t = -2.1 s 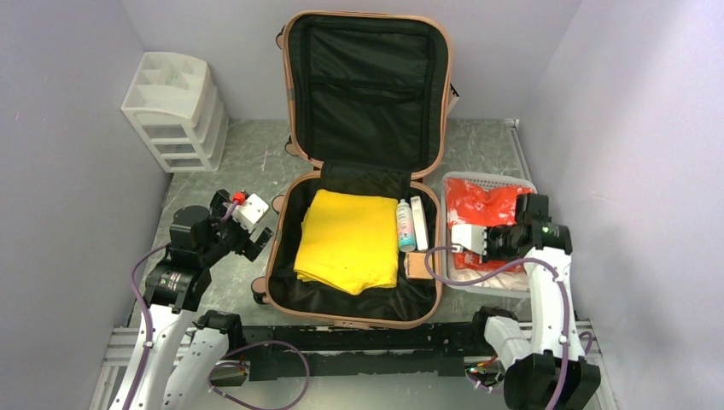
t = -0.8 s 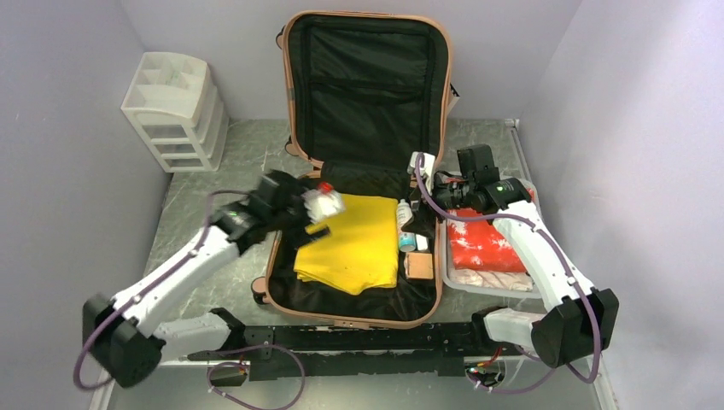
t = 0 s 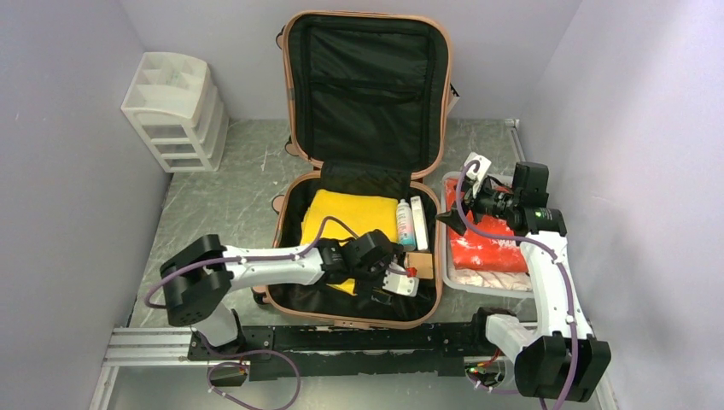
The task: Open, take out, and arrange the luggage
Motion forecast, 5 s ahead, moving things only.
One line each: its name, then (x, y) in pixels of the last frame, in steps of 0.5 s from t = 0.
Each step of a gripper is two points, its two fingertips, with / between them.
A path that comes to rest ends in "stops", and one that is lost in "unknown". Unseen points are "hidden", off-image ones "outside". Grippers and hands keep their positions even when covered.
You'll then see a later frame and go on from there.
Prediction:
folded yellow cloth: (348, 240) (348, 239) (345, 236) (337, 232) (335, 230) (333, 228) (329, 226) (327, 224) (328, 226) (333, 233) (335, 236)
white, pink and teal spray bottle: (405, 225) (405, 225) (402, 225) (398, 223) (397, 222) (396, 220) (394, 220) (390, 220) stops
robot's left gripper: (385, 253)/(377, 286) (383, 272)/(380, 283) (380, 258)/(380, 262) (372, 245)/(372, 249) (367, 231)/(371, 244) (366, 226)/(366, 227) (354, 209)/(354, 210) (354, 208)/(354, 209) (356, 210)/(356, 211) (361, 215)/(363, 239) (352, 192)/(360, 221)
robot's right gripper: (436, 215)/(453, 187) (437, 215)/(454, 187) (416, 215)/(428, 197) (397, 209)/(405, 206) (390, 211)/(396, 212) (389, 218)/(395, 219) (381, 227)/(385, 235) (367, 214)/(375, 227) (367, 207)/(374, 222) (368, 205)/(377, 218) (363, 221)/(374, 228)

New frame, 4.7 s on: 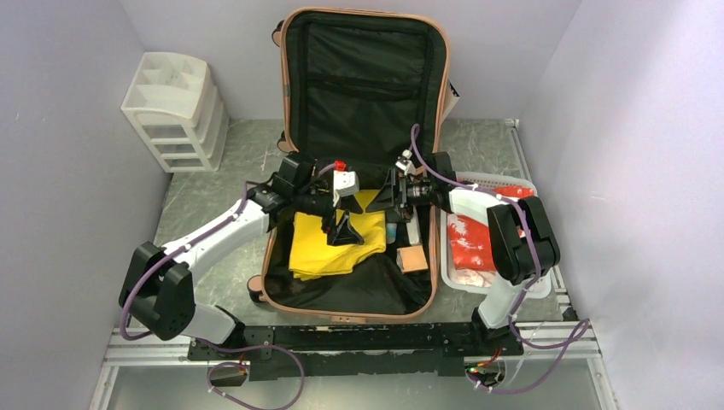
folded yellow cloth: (335, 236) (335, 236) (335, 235) (344, 234) (388, 232) (429, 211) (468, 178) (502, 138) (520, 136) (505, 163) (498, 202)
white, pink and teal spray bottle: (388, 221) (387, 223) (386, 223) (386, 222) hidden hidden (377, 212) stops
robot's left gripper: (362, 213)/(364, 241) (324, 177)/(339, 204) (284, 192)/(304, 214) (278, 197)/(298, 219) stops
robot's right gripper: (366, 210)/(377, 221) (364, 229)/(373, 234) (366, 236)/(369, 238) (372, 225)/(373, 225) (421, 238)/(423, 237) (468, 210)/(469, 208) (505, 152)/(506, 149) (532, 112)/(533, 109) (540, 121)/(541, 118) (533, 154)/(534, 151) (516, 235)/(516, 232)

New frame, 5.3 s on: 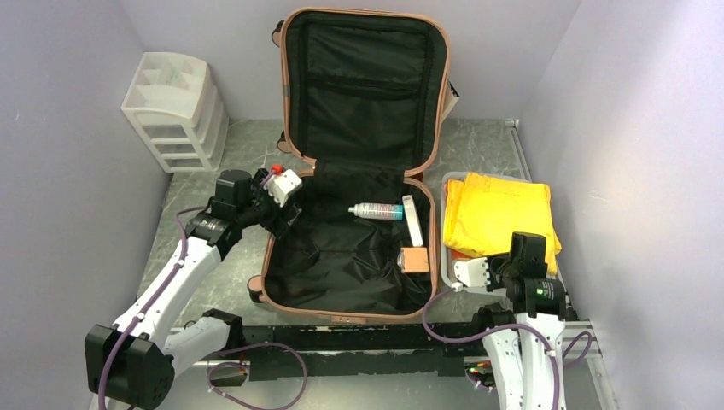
folded yellow cloth: (500, 219) (503, 223) (502, 228) (500, 232) (502, 236) stops
robot's left gripper: (276, 195)/(296, 219) (276, 195)/(296, 219) (276, 196)/(296, 220) (276, 196)/(296, 220) (276, 196)/(296, 220) (276, 197)/(297, 220) (277, 197)/(297, 220) (276, 196)/(297, 221) (233, 131)/(264, 149) (190, 86)/(224, 96) (177, 100)/(211, 106)
robot's right gripper: (508, 259)/(508, 256) (511, 266)/(511, 263) (520, 283)/(512, 255) (520, 218)/(520, 217) (517, 248)/(517, 248) (527, 208)/(527, 208) (514, 232)/(514, 232) (511, 193)/(517, 189) (460, 196)/(483, 172) (438, 209)/(460, 184) (439, 204)/(462, 179)

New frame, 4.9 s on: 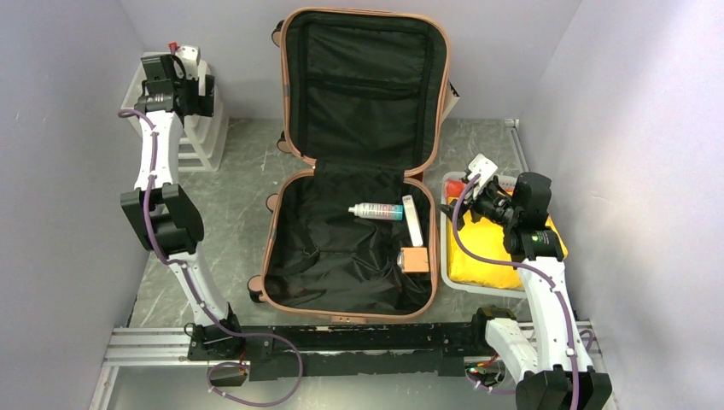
white plastic drawer organizer: (178, 112) (178, 112) (178, 112) (179, 112) (178, 143) (184, 170) (191, 179) (198, 186) (205, 194) (208, 196) (192, 201)
robot's left gripper: (176, 100)/(210, 105) (185, 106)/(210, 110) (195, 106)/(208, 108) (202, 107)/(202, 107) (201, 133)/(202, 133) (195, 154)/(196, 154) (195, 169)/(196, 169) (206, 187)/(207, 187) (212, 190)/(213, 190) (216, 195)/(217, 195) (212, 197)/(213, 197)
robot's right gripper: (439, 204)/(462, 179) (439, 204)/(462, 179) (439, 206)/(460, 181) (439, 207)/(460, 182) (436, 209)/(456, 183) (367, 196)/(373, 165) (257, 188)/(260, 178) (237, 195)/(236, 190) (230, 201)/(229, 199) (233, 189)/(231, 192) (237, 183)/(232, 189)

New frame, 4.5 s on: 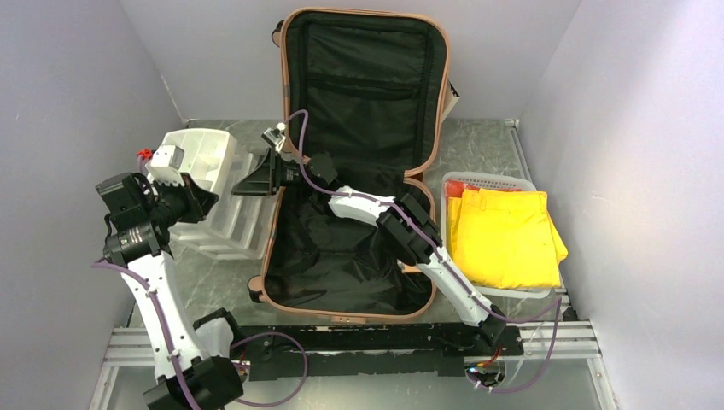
white, pink and teal spray bottle: hidden hidden hidden hidden (377, 212) (377, 212) (377, 213) (373, 207) (347, 165) (275, 150) (248, 171)
white plastic drawer organizer: (208, 196) (191, 201) (175, 205) (168, 203) stops
robot's left gripper: (216, 195)/(217, 195) (211, 197)/(212, 197) (192, 201)/(193, 201) (189, 200)/(190, 200) (191, 204)/(192, 204) (180, 191)/(204, 196) (175, 190)/(208, 196) (175, 192)/(207, 198) (170, 194)/(203, 199) (169, 173)/(207, 182) (198, 160)/(225, 171)
robot's right gripper: (233, 189)/(231, 191) (238, 182)/(232, 189) (243, 189)/(238, 196) (248, 201)/(248, 203) (299, 185)/(306, 166) (373, 232)/(375, 207) (378, 218)/(380, 195) (380, 219)/(380, 208) (341, 182)/(345, 168) (266, 157)/(270, 151) (242, 182)/(242, 179)

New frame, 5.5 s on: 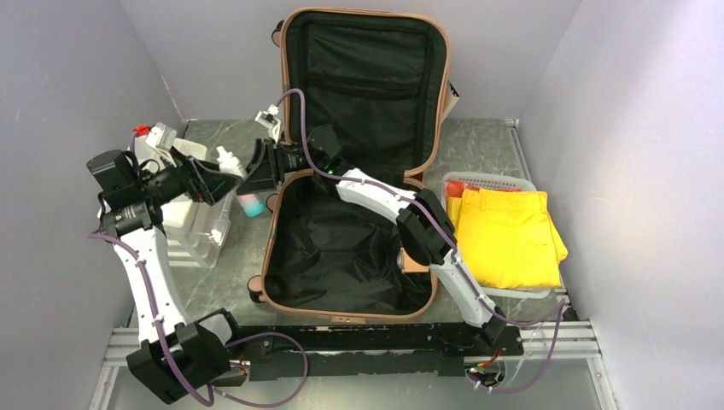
white, pink and teal spray bottle: (240, 181) (235, 188) (231, 182) (215, 172) (204, 175) (207, 185) (207, 195) stops
robot's left gripper: (222, 167)/(241, 177) (234, 168)/(243, 176) (232, 166)/(241, 172) (201, 141)/(216, 146) (206, 159)/(222, 165) (203, 169)/(219, 174) (196, 172)/(229, 182) (201, 166)/(233, 177) (209, 148)/(241, 160) (199, 135)/(234, 146) (190, 170)/(202, 174)
robot's right gripper: (236, 192)/(233, 188) (233, 199)/(230, 195) (243, 198)/(238, 190) (311, 176)/(313, 162) (352, 221)/(355, 195) (363, 218)/(368, 193) stops

